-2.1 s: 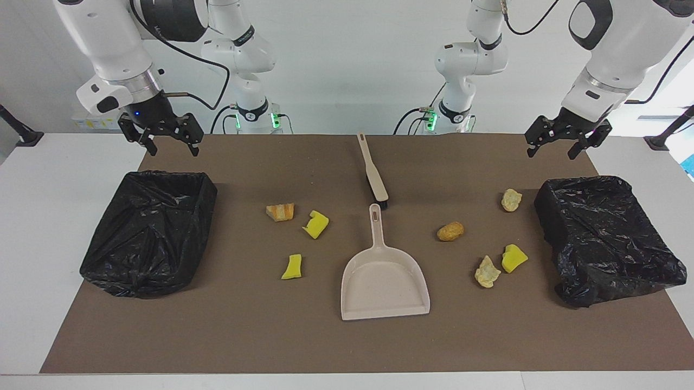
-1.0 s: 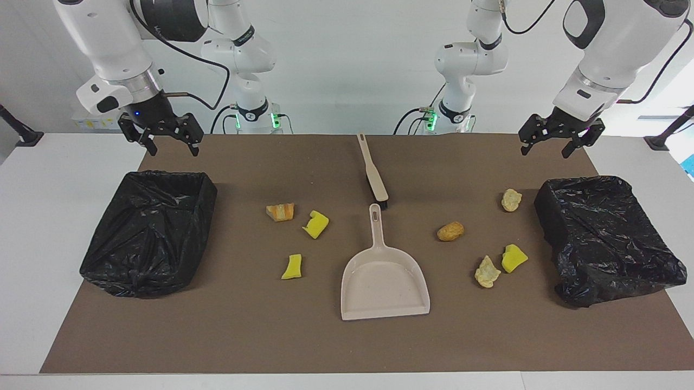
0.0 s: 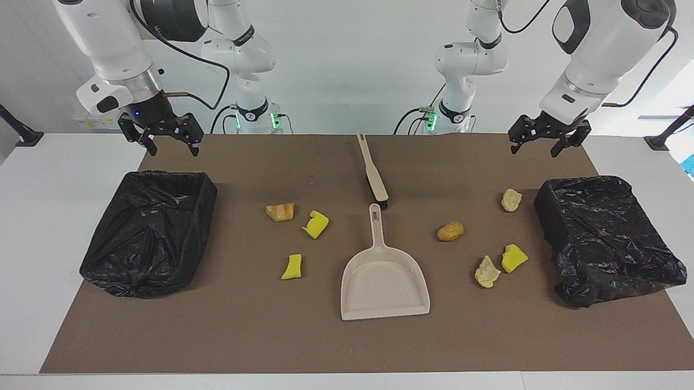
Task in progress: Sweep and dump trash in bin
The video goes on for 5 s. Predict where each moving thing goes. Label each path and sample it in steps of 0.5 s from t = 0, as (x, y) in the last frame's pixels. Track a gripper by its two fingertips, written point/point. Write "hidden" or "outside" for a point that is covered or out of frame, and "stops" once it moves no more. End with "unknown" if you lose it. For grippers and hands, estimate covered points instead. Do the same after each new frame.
robot's left gripper: (516, 151)/(553, 153) (510, 151)/(547, 154) (482, 156)/(518, 161) (442, 154)/(476, 159) (405, 149)/(436, 152) (373, 146)/(402, 147) (362, 148)/(389, 149) (360, 150)/(386, 151) (357, 150)/(382, 150) (361, 152)/(377, 153) (366, 153)/(373, 153)
robot's right gripper: (156, 153)/(194, 153) (156, 153)/(194, 153) (156, 153)/(194, 153) (156, 153)/(194, 153) (156, 153)/(194, 153) (156, 153)/(194, 153) (156, 153)/(194, 153) (156, 153)/(194, 153) (156, 153)/(194, 153) (156, 153)/(194, 154) (209, 165)/(246, 162)

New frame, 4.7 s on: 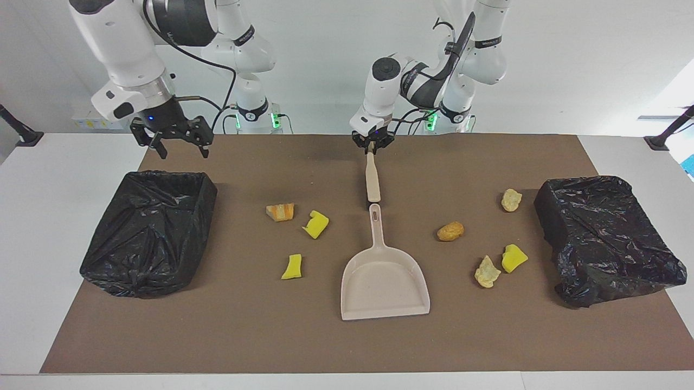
beige dustpan: (384, 276) (384, 276) (384, 276) (384, 276) (384, 276) (384, 276) (387, 275) (379, 267) (373, 245) (375, 224) (374, 218)
beige hand brush: (372, 173) (374, 174) (383, 180) (434, 202) (484, 222) (515, 241) (526, 255) (523, 258) (496, 249) (475, 243) (451, 232)
brown oval bread roll: (450, 231) (450, 231) (450, 231) (450, 231) (450, 231) (450, 231) (450, 231) (450, 231) (450, 231) (449, 231) (430, 225)
croissant piece: (487, 272) (487, 272) (487, 272) (487, 272) (487, 272) (487, 272) (487, 272) (487, 272) (474, 269) (457, 264) (433, 253)
yellow and green sponge piece: (514, 258) (514, 258) (514, 258) (514, 258) (514, 258) (513, 258) (514, 258) (513, 258) (496, 249) (474, 240) (449, 228)
robot's left gripper: (365, 153)/(373, 153) (366, 154)/(373, 154) (374, 157)/(381, 156) (421, 170)/(430, 170) (474, 190)/(483, 190) (505, 206)/(514, 207) (516, 226)/(525, 226) (518, 227)/(527, 228) (496, 219)/(505, 220) (474, 211)/(482, 213) (456, 205)/(464, 208)
robot's right gripper: (165, 156)/(203, 155) (233, 171)/(269, 167) (289, 202)/(323, 196) (317, 219)/(349, 211) (360, 230)/(386, 224) (368, 233)/(387, 229) (372, 232)/(383, 230) (347, 225)/(357, 221) (335, 215)/(342, 208) (336, 212)/(337, 203) (332, 214)/(332, 205)

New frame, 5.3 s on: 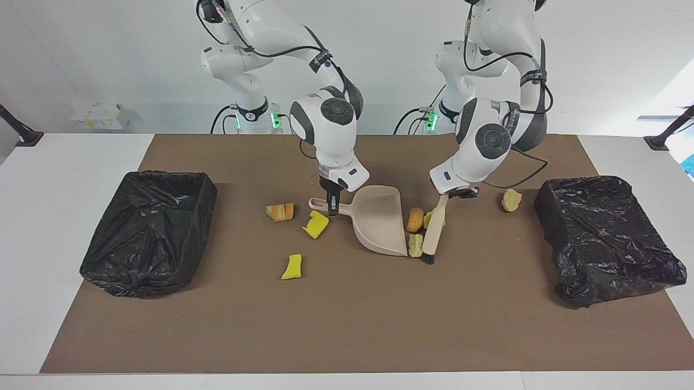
beige hand brush: (435, 224) (410, 211) (398, 202) (392, 195) (382, 194) (408, 205) (419, 207) (417, 205) (399, 200) (397, 194) (410, 183)
brown oval bread roll: (414, 220) (387, 213) (375, 209) (381, 211) (381, 212) (383, 210) (384, 208) (382, 207) (371, 210) (362, 212) (362, 212)
croissant piece: (415, 245) (387, 235) (381, 235) (381, 235) (383, 232) (382, 231) (382, 230) (382, 229) (378, 228) stops
yellow and green sponge piece: (432, 219) (403, 206) (388, 198) (379, 192) (369, 192) (383, 199) (397, 203) (397, 204) (382, 201) (379, 198) (386, 196)
robot's left gripper: (443, 194)/(451, 197) (418, 183)/(425, 186) (404, 171)/(411, 173) (392, 162)/(400, 164) (379, 162)/(386, 164) (400, 178)/(407, 179) (410, 182)/(417, 182) (412, 181)/(419, 181) (386, 172)/(393, 172) (385, 168)/(392, 168) (402, 148)/(409, 148)

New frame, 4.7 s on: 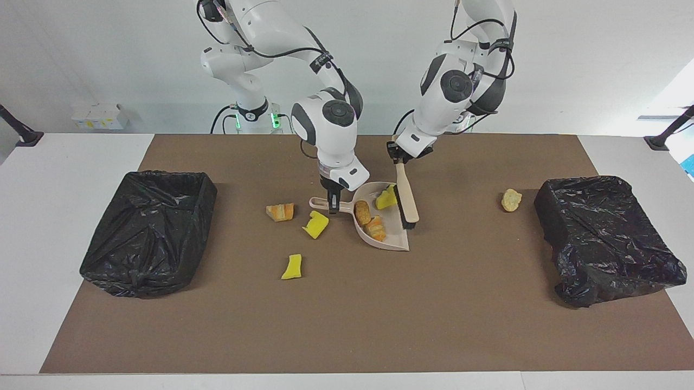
beige dustpan: (375, 213) (374, 213) (374, 213) (374, 212) (373, 212) (369, 211) (346, 208) stops
beige hand brush: (404, 192) (414, 176) (421, 167) (412, 159) (407, 158) (406, 158) (407, 159) (408, 158) (411, 156) (433, 162) (474, 172)
brown oval bread roll: (362, 212) (362, 212) (362, 211) (361, 211) (361, 211) (357, 210) (333, 208) stops
croissant piece: (374, 227) (374, 227) (374, 227) (374, 226) (374, 226) (371, 226) (347, 223) stops
yellow and green sponge piece: (386, 197) (386, 195) (385, 194) (385, 194) (384, 193) (379, 192) (355, 188) stops
robot's left gripper: (395, 162)/(403, 162) (404, 144)/(412, 144) (413, 137)/(420, 136) (405, 131)/(412, 131) (397, 132)/(404, 132) (398, 133)/(405, 132) (398, 133)/(405, 133) (398, 135)/(405, 135) (401, 132)/(408, 131) (408, 130)/(415, 129) (460, 146)/(467, 144)
robot's right gripper: (333, 213)/(332, 205) (332, 213)/(332, 205) (332, 213)/(332, 205) (332, 213)/(332, 204) (332, 212)/(332, 204) (329, 212)/(329, 204) (300, 212)/(299, 204) stops

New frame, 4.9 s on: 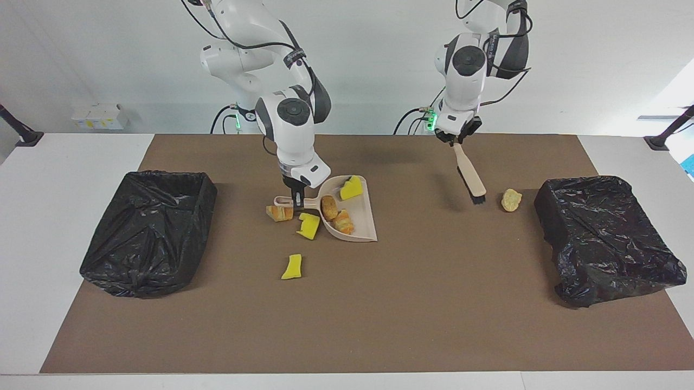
beige hand brush: (468, 171) (504, 176) (518, 185) (507, 192) (485, 187) (464, 184) (488, 186) (512, 187) (529, 192) (526, 192) (514, 191)
robot's left gripper: (453, 145)/(460, 143) (486, 149)/(493, 146) (503, 160)/(511, 158) (496, 165)/(504, 164) (473, 161)/(480, 159) (456, 154)/(464, 154) (489, 153)/(497, 152) (506, 155)/(515, 154) (519, 164)/(527, 163) (516, 163)/(525, 161) (499, 163)/(507, 162)

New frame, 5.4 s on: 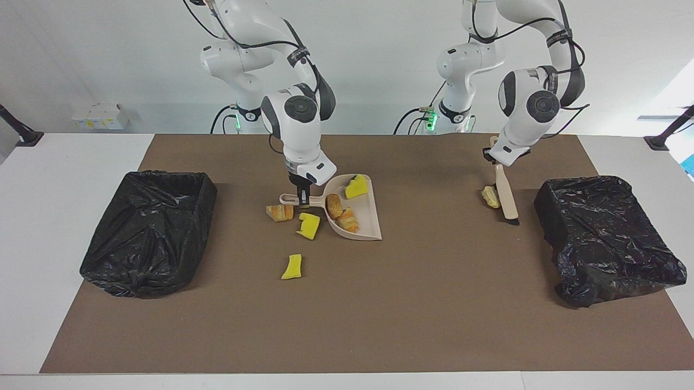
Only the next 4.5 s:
beige dustpan: (347, 205) (348, 207) (354, 206) (359, 204) (359, 204) (349, 210) (307, 207) (259, 201) (219, 189) (176, 189)
beige hand brush: (504, 190) (478, 187) (438, 181) (404, 177) (386, 174) (398, 173) (388, 154) (375, 133) (371, 134) (368, 134)
brown oval bread roll: (334, 205) (335, 207) (340, 205) (346, 203) (346, 203) (336, 209) (293, 205) (244, 199) (204, 188) (162, 184)
croissant piece: (348, 220) (348, 221) (354, 220) (359, 218) (359, 218) (348, 224) (306, 222) (257, 218) (218, 207) (172, 205)
yellow and green sponge piece: (357, 186) (358, 188) (363, 187) (367, 185) (359, 187) (348, 193) (308, 188) (263, 181) (224, 170) (185, 169)
small pale bread piece: (491, 196) (464, 195) (427, 195) (407, 198) (376, 198) (368, 204) (329, 200) (284, 194) (245, 183) (204, 184)
robot's left gripper: (482, 162)/(489, 161) (447, 157)/(454, 157) (412, 153)/(419, 153) (381, 148)/(388, 149) (376, 142)/(383, 143) (392, 142)/(399, 142) (380, 122)/(387, 122) (366, 109)/(373, 109) (359, 114)/(366, 114) (358, 115)/(365, 114)
robot's right gripper: (304, 209)/(304, 201) (306, 209)/(306, 200) (316, 204)/(316, 196) (316, 205)/(316, 196) (316, 205)/(316, 196) (303, 210)/(304, 201) (262, 205)/(262, 195) (207, 200)/(209, 189) (152, 186)/(155, 176) (79, 178)/(85, 168)

